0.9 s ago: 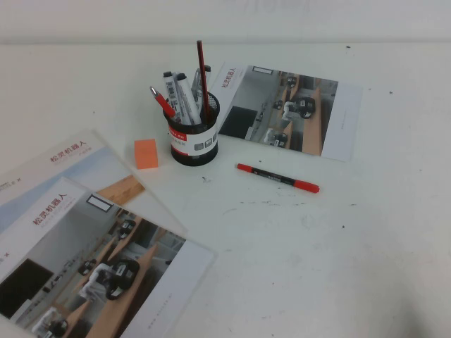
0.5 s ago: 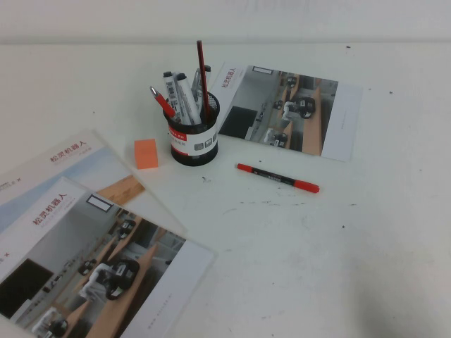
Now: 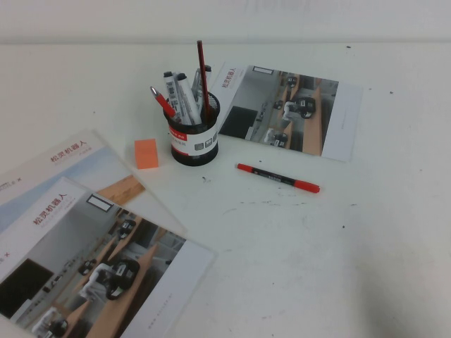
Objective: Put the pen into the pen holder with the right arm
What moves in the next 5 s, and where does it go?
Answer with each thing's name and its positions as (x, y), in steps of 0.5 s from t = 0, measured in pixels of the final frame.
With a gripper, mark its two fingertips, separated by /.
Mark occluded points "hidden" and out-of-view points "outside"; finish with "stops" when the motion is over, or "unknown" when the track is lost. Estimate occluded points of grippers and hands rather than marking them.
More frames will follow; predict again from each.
red and black pen: (278, 178) (278, 178) (278, 178) (278, 178) (278, 178) (278, 178) (278, 178) (278, 178) (279, 178) (283, 177) (277, 158)
robot's right gripper: outside outside (426, 139)/(426, 139) (370, 175)/(370, 175) (293, 195)/(303, 160) (284, 174)/(293, 138) (285, 180)/(292, 151) (280, 185)/(282, 156) (288, 203)/(293, 183) (297, 198)/(301, 185) (285, 182)/(289, 178)

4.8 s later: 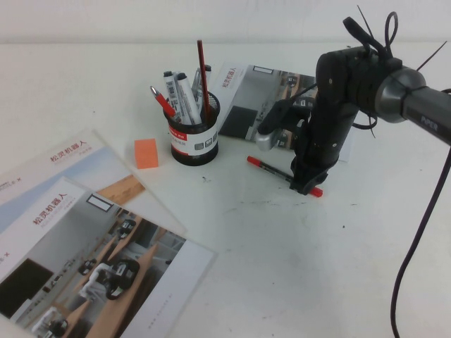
red and black pen: (285, 176) (265, 130) (245, 85) (228, 49) (217, 54) (206, 59) (189, 86) (175, 112) stops
robot's right gripper: (304, 190)/(307, 184) (250, 121)/(256, 119) (287, 91)/(295, 89) (214, 84)/(220, 80) (203, 64)/(209, 60) (204, 81)/(210, 78) (187, 94)/(199, 87) (187, 81)/(197, 76) (269, 84)/(269, 83) (392, 148)/(392, 148) outside

